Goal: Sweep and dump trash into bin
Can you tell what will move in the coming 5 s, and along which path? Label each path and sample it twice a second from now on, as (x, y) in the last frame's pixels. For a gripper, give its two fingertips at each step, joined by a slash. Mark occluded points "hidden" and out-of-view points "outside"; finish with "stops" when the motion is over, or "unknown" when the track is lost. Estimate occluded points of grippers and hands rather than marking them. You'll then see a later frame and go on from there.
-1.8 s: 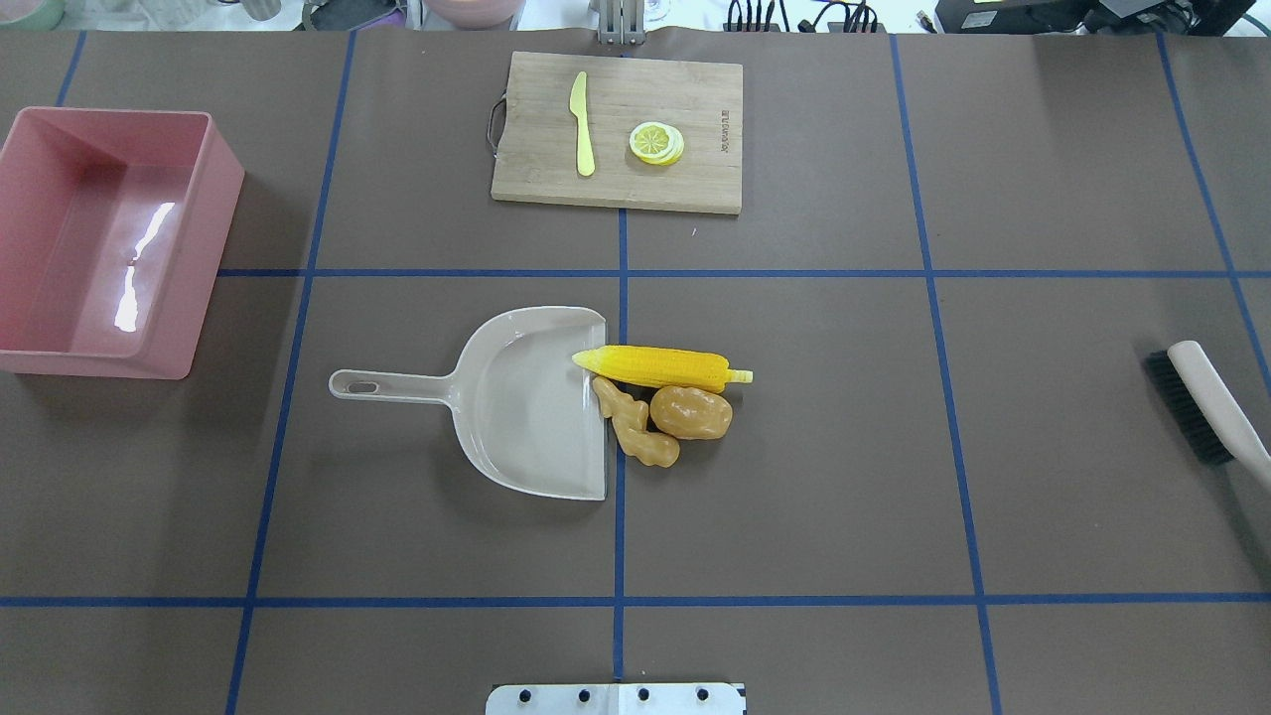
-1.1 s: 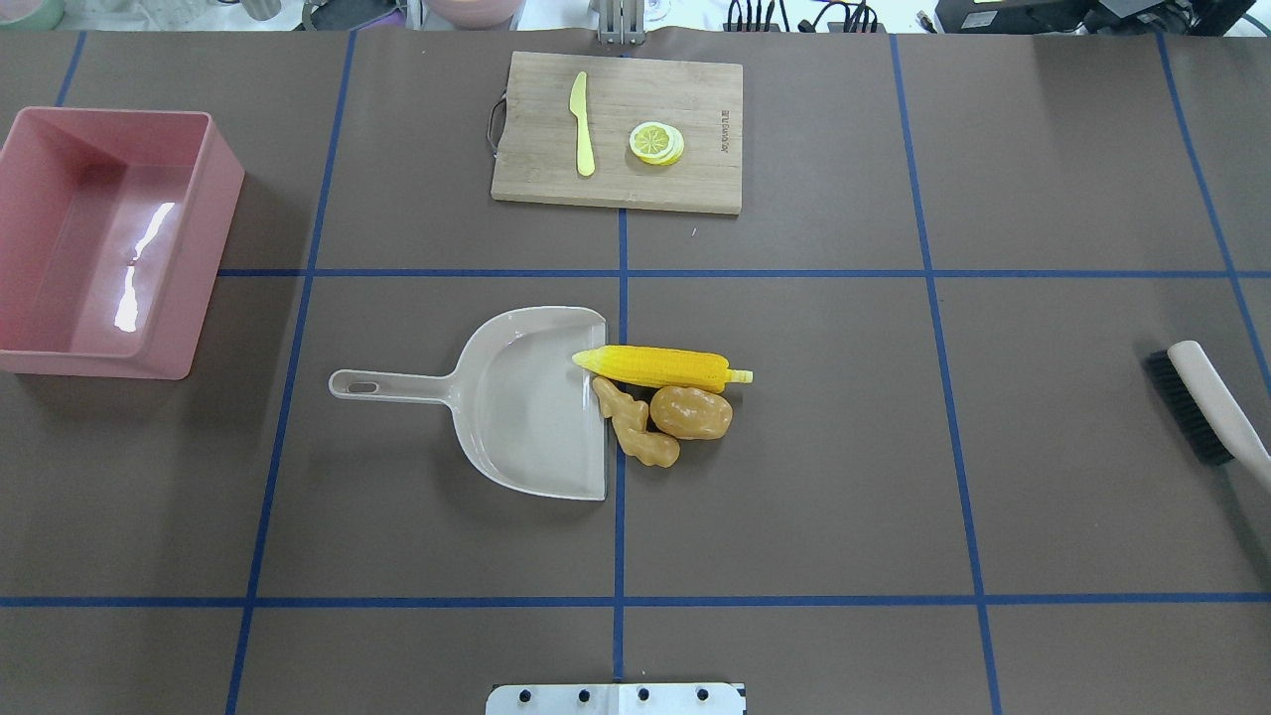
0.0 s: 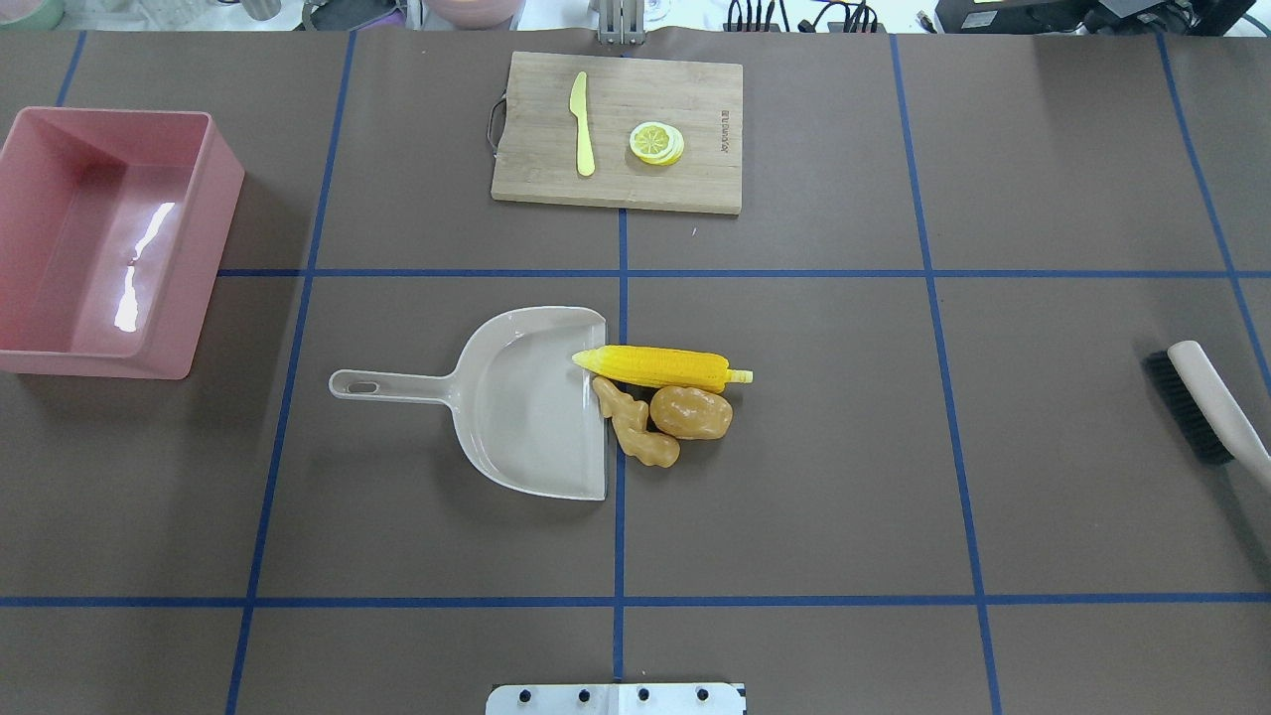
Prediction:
robot's left gripper: outside outside outside (156, 154)/(198, 206) (333, 176)/(360, 243) (400, 206)/(411, 286) (380, 249)/(383, 332) (406, 318)/(406, 401) (415, 335)/(421, 415) (431, 346)/(437, 422) (450, 372)/(453, 446)
robot's right gripper: outside outside outside outside outside outside outside outside (1269, 581)/outside outside outside

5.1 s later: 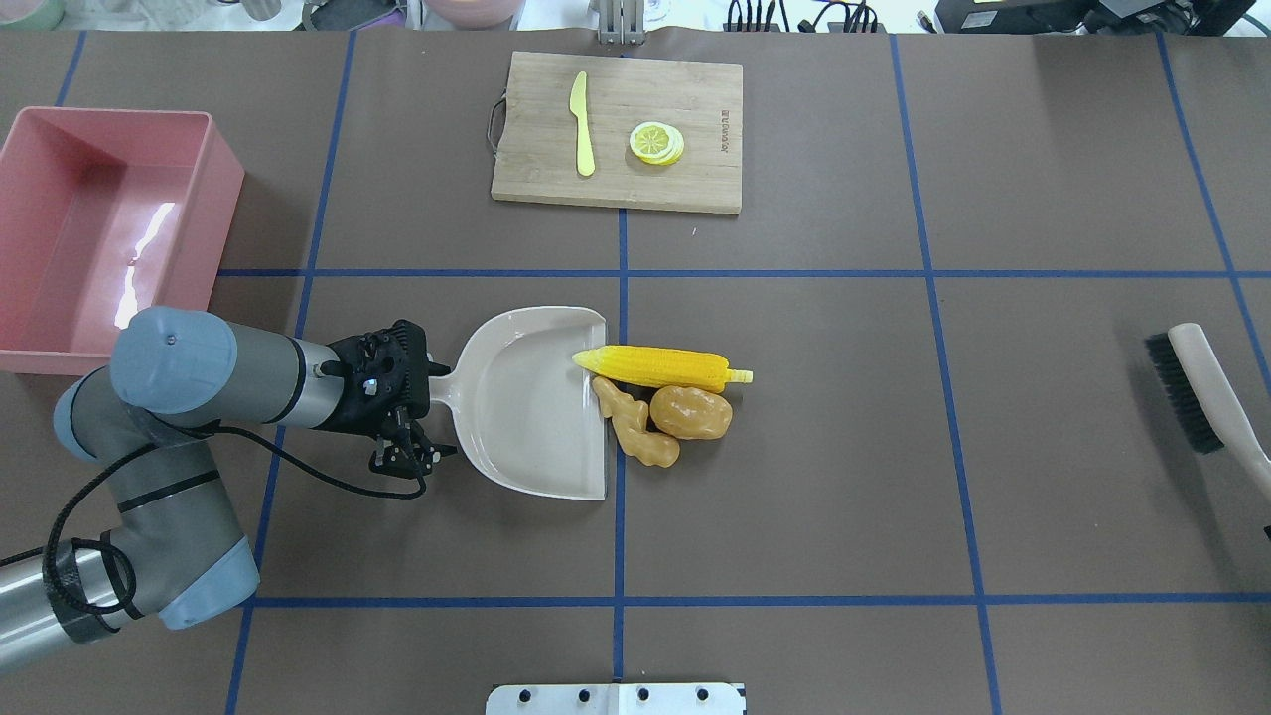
white brush with black bristles: (1215, 407) (1056, 407) (902, 409) (829, 440) (782, 451) (735, 471) (692, 481) (646, 483) (612, 482) stops
yellow corn cob: (661, 367) (661, 367) (661, 367) (661, 367) (660, 367) (628, 357) (592, 359) (556, 357) (528, 353) (517, 350) (518, 350)
brown potato: (691, 413) (691, 413) (691, 413) (691, 413) (691, 413) (671, 419) (630, 424) (587, 424) (555, 422) (543, 420) (544, 418)
tan ginger root: (633, 425) (633, 425) (633, 425) (633, 425) (633, 425) (616, 425) (580, 439) (549, 456) (531, 465) stops
robot's right gripper: outside (1137, 545)/(1159, 542) (924, 539)/(948, 539) (826, 563)/(851, 562) (785, 563)/(809, 563) (733, 579)/(758, 580) (677, 588)/(702, 588) (635, 592)/(660, 593) (595, 584)/(621, 585) (586, 584)/(612, 585) (588, 593)/(616, 594)

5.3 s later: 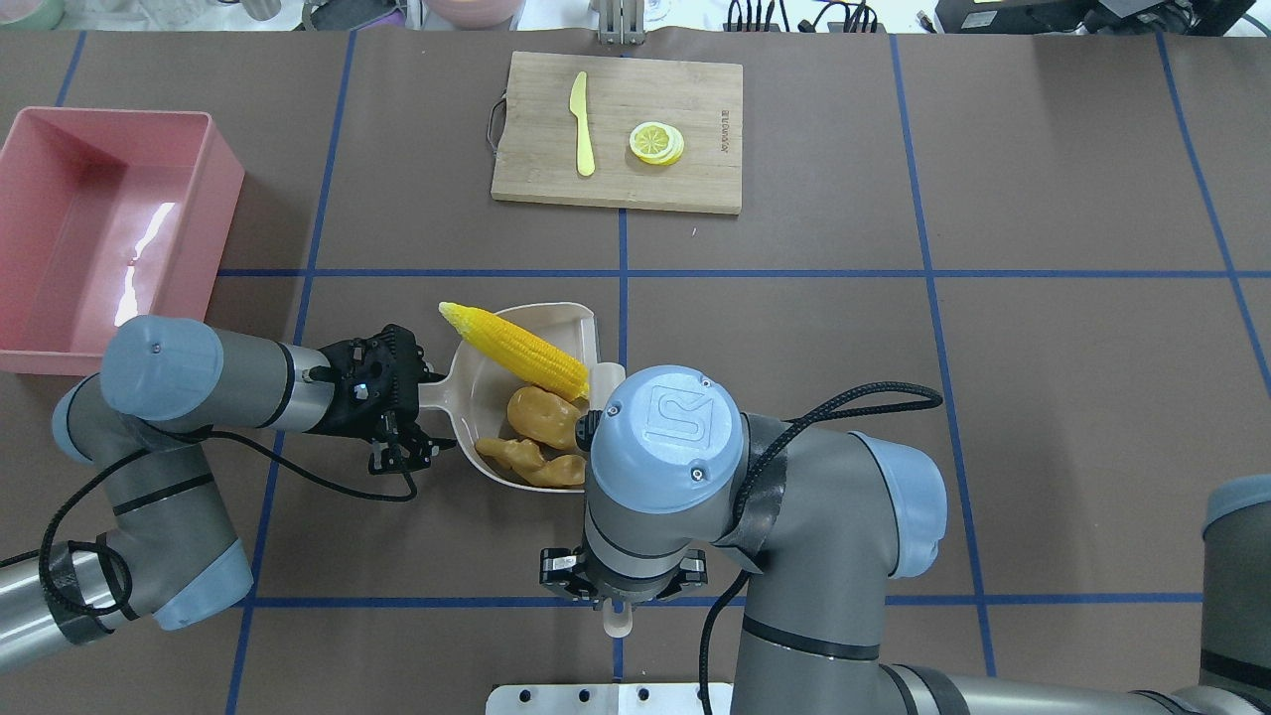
white dustpan: (498, 397) (502, 398) (505, 399) (507, 399) (508, 399) (508, 399) (502, 348) (486, 275) (452, 190) (405, 135) (330, 93)
white brush with black bristles: (612, 491) (722, 438) (834, 386) (962, 363) (1082, 377) (1146, 387) (1184, 394) (1212, 402) stops
yellow corn cob: (518, 350) (520, 350) (522, 350) (526, 350) (529, 350) (530, 348) (518, 296) (493, 222) (447, 137) (384, 86) (287, 47)
brown potato: (544, 417) (548, 415) (552, 413) (555, 413) (559, 413) (562, 413) (555, 362) (539, 287) (508, 198) (457, 134) (373, 73)
tan ginger root: (530, 463) (535, 464) (541, 465) (545, 465) (547, 465) (550, 465) (548, 416) (537, 344) (513, 257) (477, 191) (412, 124)
robot's left gripper: (451, 380)/(454, 443) (455, 389)/(457, 434) (456, 391)/(458, 431) (459, 395)/(460, 425) (461, 396)/(462, 423) (463, 395)/(464, 423) (463, 382)/(465, 410) (429, 285)/(436, 314) (399, 205)/(411, 235) (365, 179)/(383, 207) (276, 147)/(304, 166)
robot's right gripper: (596, 600)/(624, 601) (684, 578)/(713, 580) (831, 518)/(858, 519) (982, 485)/(1009, 485) (1106, 520)/(1133, 521) (1177, 533)/(1202, 533) (1240, 544)/(1263, 543) (1262, 558)/outside (1267, 565)/outside (1265, 566)/outside outside

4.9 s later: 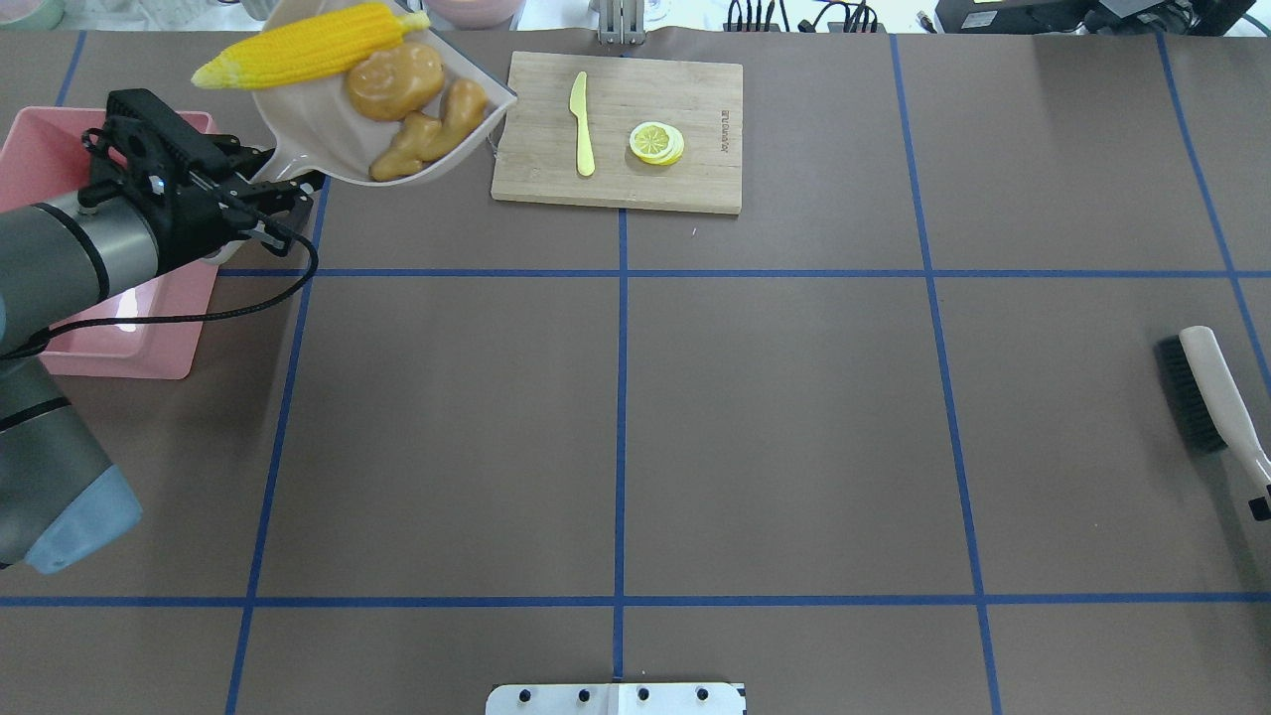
white dustpan: (350, 95) (269, 97) (150, 144) (130, 166) (110, 189) (100, 185) (97, 160) (95, 135) (111, 116) (145, 102) (212, 114)
yellow corn cob: (312, 48) (213, 60) (69, 144) (59, 199) (48, 254) (43, 278) stops
brown potato: (395, 79) (297, 76) (122, 163) (99, 232) (76, 301) (66, 332) stops
tan ginger root: (431, 133) (343, 106) (173, 111) hidden hidden hidden hidden (111, 294) stops
robot's left gripper: (304, 150)/(329, 172) (195, 166)/(225, 178) (139, 215)/(161, 208) (153, 255)/(159, 232) (161, 248)/(148, 216) (105, 236)/(87, 202) (75, 238)/(57, 205) (108, 219)/(97, 189) (151, 192)/(151, 171) (174, 179)/(189, 174) (186, 177)/(211, 196)
robot's right gripper: (1265, 551)/outside outside outside outside outside outside outside outside outside stops

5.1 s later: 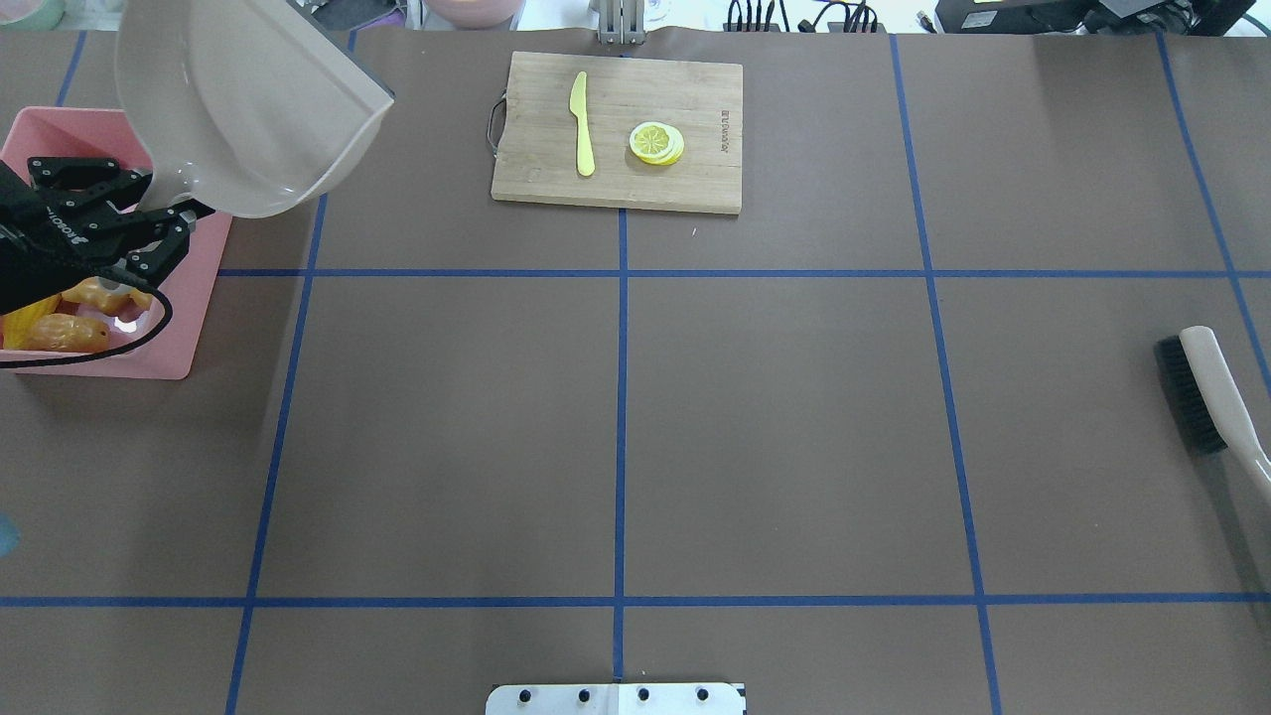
white dustpan: (232, 119) (302, 163) (376, 269) (424, 324) (472, 378) (487, 381) stops
robot's left gripper: (192, 171)/(217, 195) (251, 198)/(269, 228) (345, 331)/(350, 359) (416, 370)/(415, 397) (430, 361)/(423, 387) (438, 353)/(432, 388) (399, 286)/(393, 360) (206, 156)/(224, 233) outside outside outside

